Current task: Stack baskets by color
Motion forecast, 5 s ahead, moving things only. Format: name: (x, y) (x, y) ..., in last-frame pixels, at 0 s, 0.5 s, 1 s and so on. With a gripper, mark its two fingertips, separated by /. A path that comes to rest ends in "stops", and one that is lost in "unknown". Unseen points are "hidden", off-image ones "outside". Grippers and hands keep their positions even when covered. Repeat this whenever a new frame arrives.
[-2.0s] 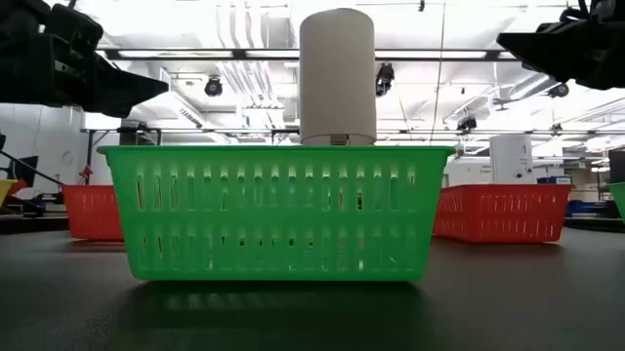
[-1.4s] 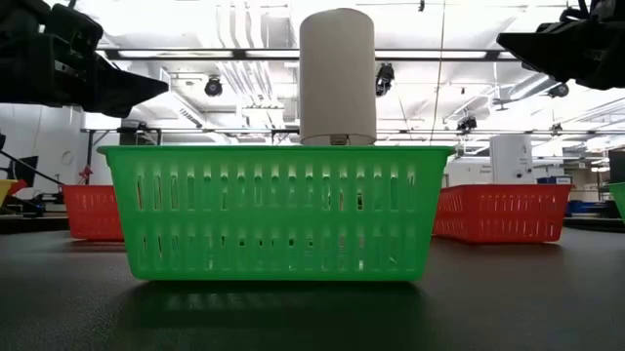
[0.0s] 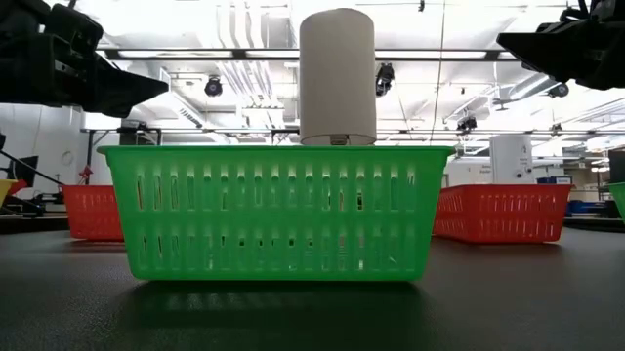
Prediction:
left gripper: (169, 88)/(166, 85) (169, 88)/(166, 85) (169, 88)/(166, 85) (168, 77)/(165, 74) (161, 32)/(158, 27) (156, 20)/(153, 16) (153, 12)/(150, 7) (160, 1)/(157, 0) (196, 3)/(193, 0) (214, 3)/(211, 0) (203, 1)/(201, 0)
right gripper: (496, 40)/(499, 35) (496, 40)/(499, 35) (496, 40)/(499, 35) (496, 40)/(499, 35) (495, 41)/(498, 36) (488, 49)/(490, 43) (484, 58)/(486, 52) (484, 57)/(486, 51) (482, 25)/(484, 19) (455, 14)/(457, 7) (390, 34)/(390, 25)

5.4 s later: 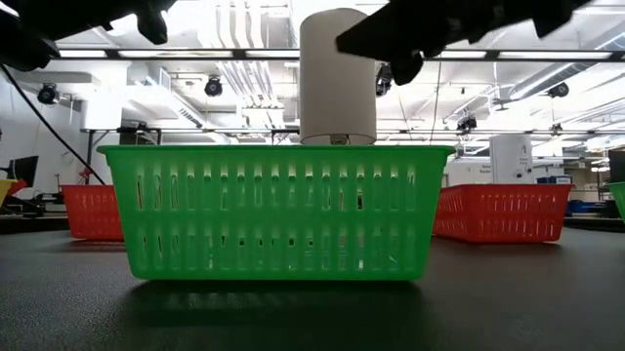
left gripper: (195, 0)/(192, 0) (188, 0)/(185, 0) (181, 0)/(178, 0) (171, 0)/(168, 0) (166, 0)/(163, 0) (166, 0)/(163, 0) (166, 0)/(163, 0) (166, 0)/(164, 0) (169, 0)/(166, 0) (173, 0)/(170, 0) (181, 0)/(178, 0)
right gripper: (338, 51)/(336, 40) (299, 75)/(293, 66) (260, 99)/(250, 93) (233, 128)/(207, 120) (240, 181)/(200, 178) (249, 191)/(209, 189) (260, 185)/(227, 183) (246, 204)/(238, 202) outside outside outside

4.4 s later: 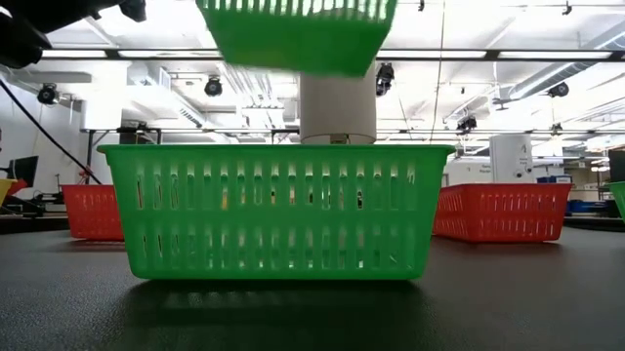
green slotted plastic basket: (276, 212) (276, 212) (276, 212) (278, 212) (289, 212) (295, 212) stops
green slotted plastic basket: (297, 21) (303, 15) (297, 18) (292, 71) (295, 123) (296, 169) (295, 199) stops
left gripper: (171, 0)/(168, 0) (179, 0)/(176, 0) (186, 0)/(183, 0) (186, 0)/(183, 0) (186, 0)/(183, 0) (186, 0)/(183, 0) (185, 0)/(182, 0) (184, 0)/(181, 0) (188, 0)/(185, 0) (207, 0)/(204, 0) (240, 12)/(237, 9)
right gripper: outside outside outside outside outside (334, 95)/(321, 86) (340, 74)/(328, 64) (366, 43)/(359, 34) (389, 29)/(386, 22) (424, 36)/(423, 28) (447, 32)/(446, 25)

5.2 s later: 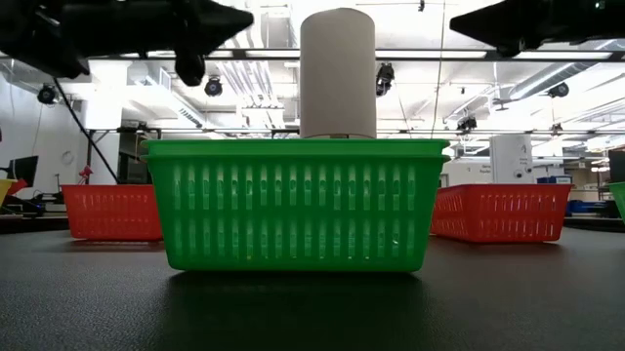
red slotted plastic basket: (131, 213) (131, 213) (131, 213) (131, 213) (131, 213) (129, 213) (134, 213) (177, 160) (165, 136) (131, 159) (126, 169)
left gripper: (254, 20)/(251, 16) (306, 58)/(305, 54) (209, 135)/(216, 133) (176, 177)/(197, 175) (156, 193)/(189, 191) (167, 197)/(185, 195) (175, 199)/(181, 198) (208, 138)/(213, 136) (179, 124)/(183, 121) (143, 151)/(148, 149) (137, 163)/(142, 160)
right gripper: (450, 27)/(450, 20) (455, 0)/(456, 0) (443, 0)/(444, 0) (445, 0)/(446, 0) (449, 0)/(449, 0) stops

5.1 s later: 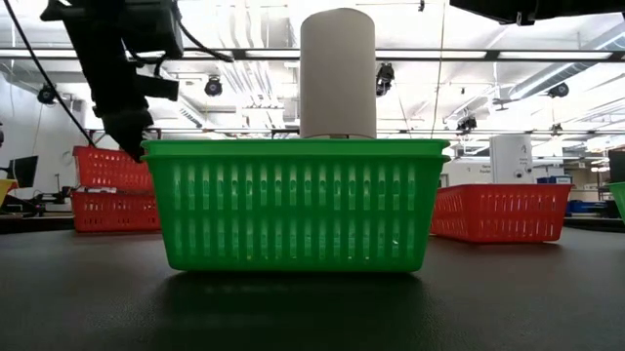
red slotted plastic basket: (126, 171) (123, 191) (122, 203) (123, 209) stops
left gripper: (138, 164)/(143, 161) (135, 179)/(140, 177) (139, 181)/(147, 179) (194, 141)/(203, 136) (273, 84)/(279, 75) (283, 90)/(288, 82) (274, 131)/(274, 126) (257, 172)/(253, 167) (259, 183)/(253, 179) (259, 192)/(253, 188) (260, 177)/(258, 173)
right gripper: (450, 4)/(450, 0) (450, 6)/(450, 0) (450, 7)/(450, 0) (450, 8)/(450, 0) (450, 8)/(450, 0) (450, 10)/(450, 2) (449, 12)/(450, 3) (448, 13)/(450, 4) (448, 15)/(450, 5) (448, 16)/(450, 5) (443, 17)/(445, 4)

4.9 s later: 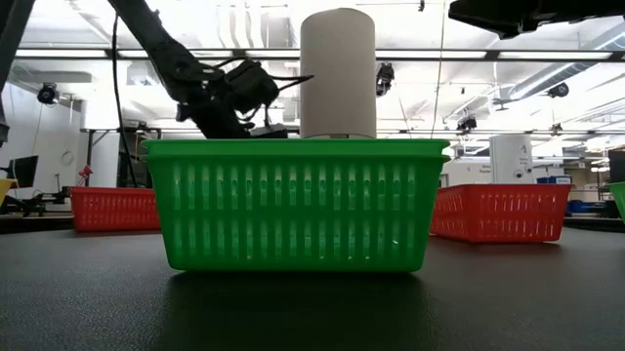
yellow slotted plastic basket: hidden (248, 157) (241, 122) (247, 113) (254, 103) (270, 91) (283, 93) (309, 97) (360, 94) (422, 102) (442, 115)
left gripper: (257, 187)/(254, 184) (271, 135)/(274, 129) (245, 97)/(250, 90) (249, 85)/(254, 77) (255, 72)/(259, 64) (264, 59)/(268, 50) (273, 49)/(284, 39) (280, 37)/(284, 31) (252, 0)/(256, 0) (234, 0)/(238, 0) (229, 0)/(234, 0)
right gripper: (448, 17)/(450, 5) (420, 19)/(422, 3) (359, 39)/(355, 33) (318, 53)/(309, 45) (285, 64)/(275, 54) (292, 65)/(287, 57) (295, 72)/(290, 64) (317, 82)/(311, 74) (366, 77)/(361, 69) (417, 89)/(413, 82) (427, 107)/(423, 101)

